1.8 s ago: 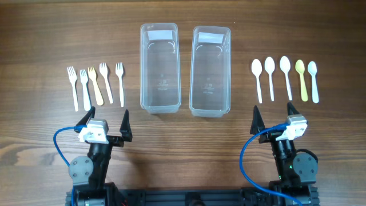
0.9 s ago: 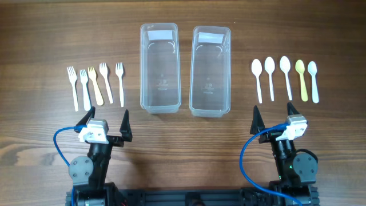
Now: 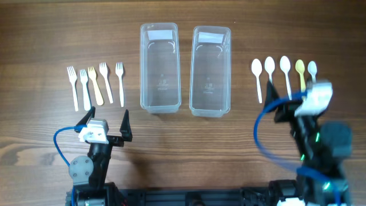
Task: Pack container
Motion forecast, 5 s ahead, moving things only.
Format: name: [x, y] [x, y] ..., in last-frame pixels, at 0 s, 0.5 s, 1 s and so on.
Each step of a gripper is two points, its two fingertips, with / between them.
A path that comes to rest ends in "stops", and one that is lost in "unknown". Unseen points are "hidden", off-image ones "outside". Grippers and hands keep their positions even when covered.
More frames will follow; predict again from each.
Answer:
white plastic spoon: [258, 80] [258, 80] [258, 80] [258, 80] [258, 80] [258, 80] [258, 80] [255, 81] [243, 78] [229, 73] [217, 70]
robot's right gripper: [270, 79]/[306, 76] [253, 46]/[283, 42] [252, 59]/[269, 56] [249, 74]/[264, 72] [256, 77]/[269, 77] [254, 77]/[268, 76] [257, 80]/[263, 79] [256, 80]/[257, 80] [266, 50]/[267, 49] [232, 55]/[232, 55] [214, 70]/[219, 70]

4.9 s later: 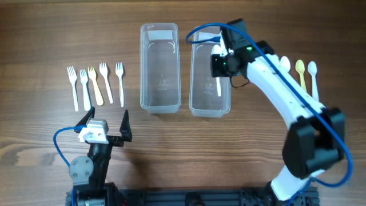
white plastic spoon: [217, 69] [216, 74] [214, 79] stops
white plastic spoon: [271, 77] [271, 77] [271, 77] [271, 77] [271, 77] [271, 77] [270, 78] [270, 78] [269, 78] [245, 55] [210, 72]
robot's right gripper: [217, 68]/[217, 68] [210, 71]/[225, 69] [260, 53]/[278, 51] [269, 66]/[280, 65] [262, 79]/[271, 78] [269, 79]/[280, 78] [268, 79]/[279, 78] [268, 78]/[271, 78] [269, 78]/[270, 78] [245, 47]/[245, 47] [205, 66]/[213, 64]

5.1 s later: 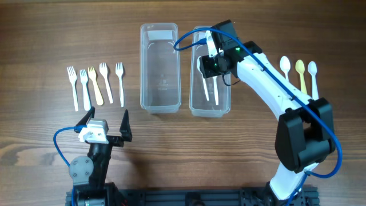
white plastic spoon: [287, 76] [287, 76] [287, 76] [287, 76] [287, 76] [287, 76] [281, 72] [256, 52] [219, 54] [211, 72] [211, 76]
robot's right gripper: [201, 68]/[214, 65] [254, 56]/[272, 54] [294, 67]/[310, 68] [287, 74]/[302, 75] [282, 77]/[296, 79] [285, 78]/[288, 78] [281, 76]/[281, 76] [257, 45]/[257, 45] [213, 54]/[214, 54] [214, 56]/[229, 54] [288, 56]/[307, 57]

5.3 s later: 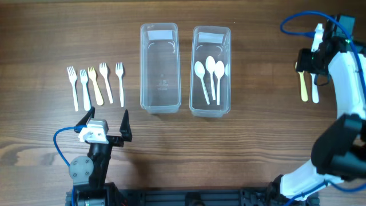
white plastic spoon: [211, 76] [211, 76] [211, 76] [211, 76] [211, 76] [211, 76] [211, 76] [211, 74] [212, 64] stops
yellow plastic spoon: [302, 80] [302, 80] [302, 80] [302, 80] [298, 69] [293, 55] [232, 43] [211, 63] [205, 76] stops
robot's right gripper: [300, 65]/[317, 67] [291, 78]/[306, 80] [292, 74]/[307, 76] [293, 78]/[307, 79] [298, 78]/[299, 78] [292, 53]/[293, 53] [225, 40]/[226, 40] [209, 59]/[214, 59] [221, 48]/[233, 48] [332, 42]/[354, 48] [314, 70]/[330, 74]

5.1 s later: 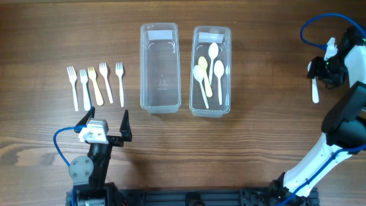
bluish-white plastic spoon: [313, 82] [312, 81] [311, 81] [273, 68] [235, 55] [211, 55] [210, 71] [212, 76] stops
robot's left gripper: [94, 108]/[125, 111] [94, 108]/[125, 111] [94, 108]/[125, 111] [94, 108]/[125, 111] [94, 108]/[125, 111] [94, 108]/[125, 111] [94, 108]/[125, 111] [94, 108]/[125, 111] [94, 108]/[125, 111] [104, 110]/[133, 115] [76, 77]/[110, 75]
robot's right gripper: [309, 76]/[324, 80] [305, 82]/[318, 84] [309, 80]/[311, 81] [299, 49]/[301, 49] [233, 36]/[235, 36] [211, 55]/[212, 55] [205, 55]/[221, 53] [302, 26]/[333, 34] [304, 27]/[337, 35] stops

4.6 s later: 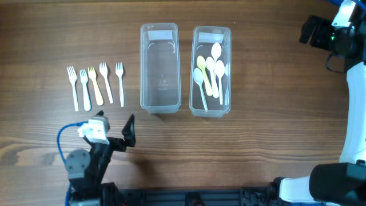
robot's left gripper: [102, 112]/[131, 115] [77, 70]/[110, 66] [95, 70]/[116, 67] [94, 67]/[121, 65] [95, 71]/[117, 67] [100, 81]/[118, 78] [98, 86]/[113, 82] [97, 82]/[110, 78] [98, 79]/[110, 76] [102, 77]/[110, 75] [104, 77]/[112, 75]

